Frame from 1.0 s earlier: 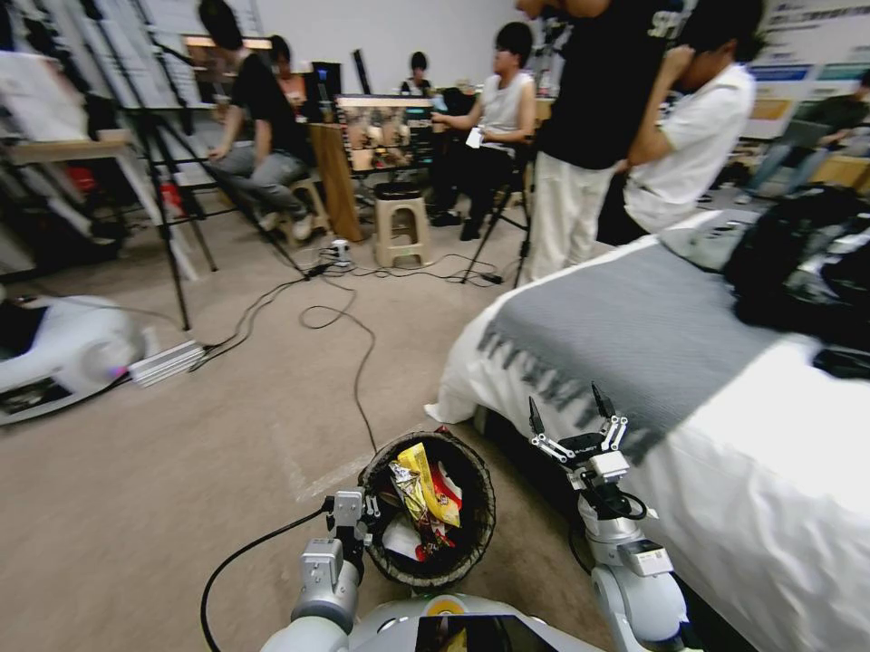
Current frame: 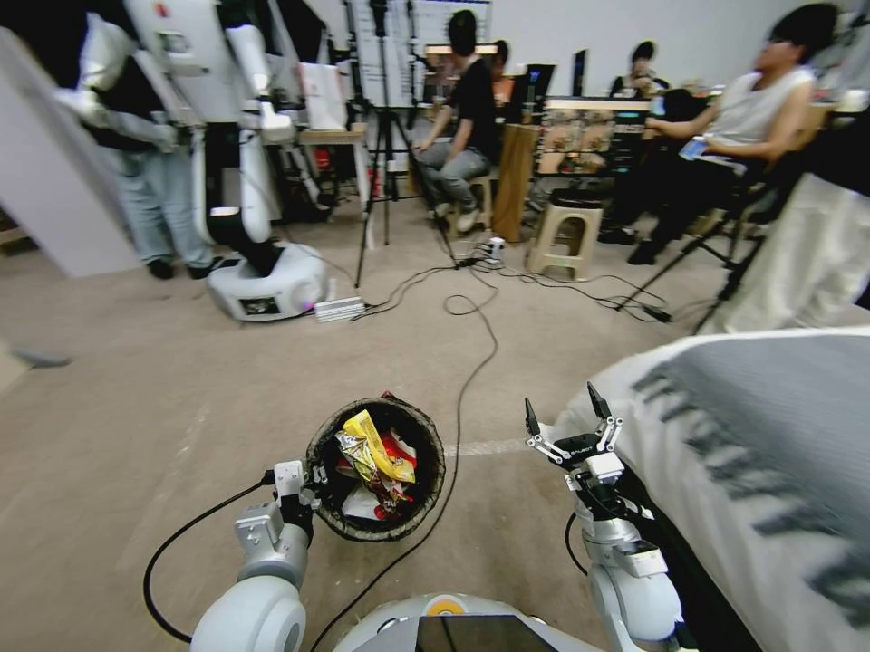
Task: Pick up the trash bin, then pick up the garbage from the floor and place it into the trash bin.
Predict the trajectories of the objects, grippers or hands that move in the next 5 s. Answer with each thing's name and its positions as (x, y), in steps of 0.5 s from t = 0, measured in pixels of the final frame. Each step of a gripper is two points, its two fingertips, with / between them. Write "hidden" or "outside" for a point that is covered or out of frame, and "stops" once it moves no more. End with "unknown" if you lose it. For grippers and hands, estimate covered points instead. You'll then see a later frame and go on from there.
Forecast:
black trash bin with wrappers: (375, 469) (389, 463) (377, 458) (347, 455) (335, 478) (335, 488) (337, 495) (340, 488) (337, 458) stops
robot's left gripper: (319, 452)/(320, 452) (333, 445)/(333, 445) (321, 443)/(321, 443) (291, 451)/(291, 451) (283, 477)/(284, 477) (282, 490)/(282, 489) (278, 498)/(298, 489) (265, 500)/(308, 481) (268, 493)/(312, 474) (268, 481)/(313, 462) (265, 423)/(321, 419)

